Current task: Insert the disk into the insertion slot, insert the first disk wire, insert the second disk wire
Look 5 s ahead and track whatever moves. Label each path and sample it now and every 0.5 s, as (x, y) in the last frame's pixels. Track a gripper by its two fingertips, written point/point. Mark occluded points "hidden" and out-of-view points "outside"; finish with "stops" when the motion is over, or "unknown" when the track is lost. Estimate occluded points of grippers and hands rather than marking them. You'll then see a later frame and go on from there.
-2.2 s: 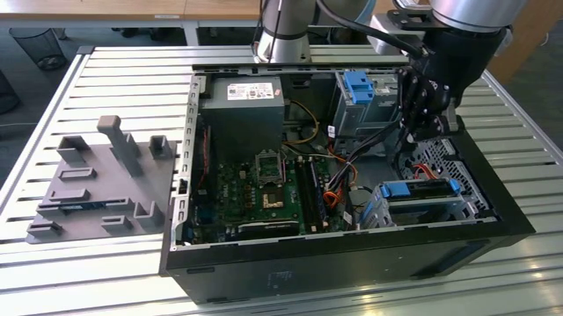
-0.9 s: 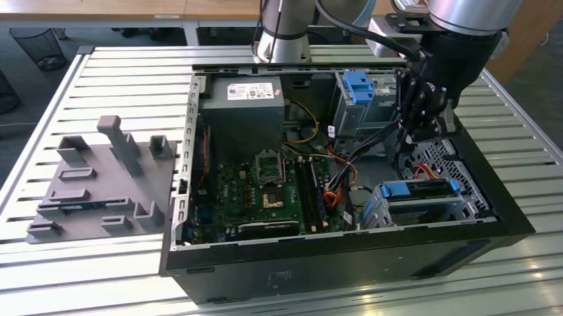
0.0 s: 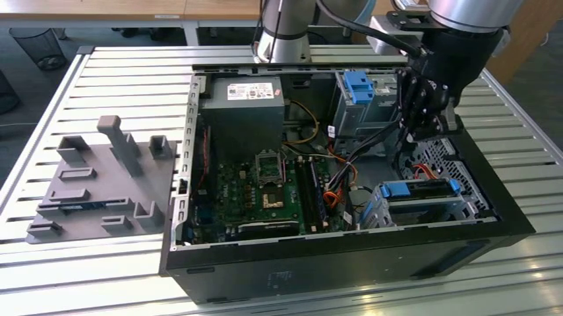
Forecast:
gripper: (403, 146)/(405, 150) (403, 146)/(405, 150) (404, 149)/(406, 153) (405, 151)/(407, 155) (406, 155)/(409, 158) (408, 158)/(410, 162) (408, 159)/(412, 166) (409, 161)/(413, 168) stops

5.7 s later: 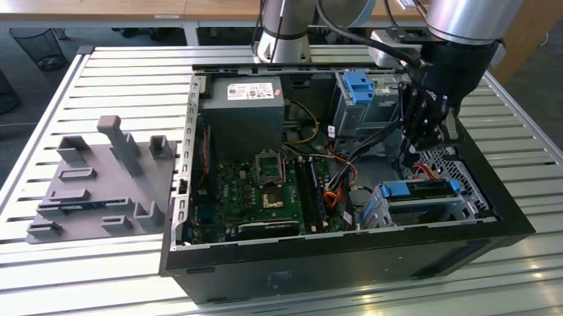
gripper: (406, 158)/(407, 160) (407, 160)/(408, 162) (409, 164)/(410, 167) (410, 167)/(411, 169) (408, 163)/(409, 166) (409, 166)/(411, 169) (411, 169)/(412, 172) (411, 170)/(413, 173) (412, 169)/(413, 171) (414, 171)/(415, 174) (415, 174)/(416, 176)

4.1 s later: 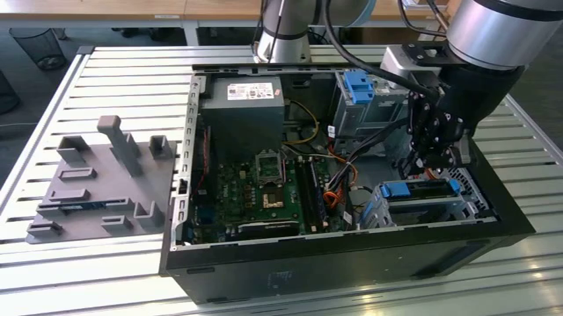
gripper: (412, 169)/(414, 171) (414, 172)/(415, 175) (415, 173)/(416, 176) (415, 175)/(416, 177) (417, 178)/(418, 181) (420, 178)/(421, 181) stops

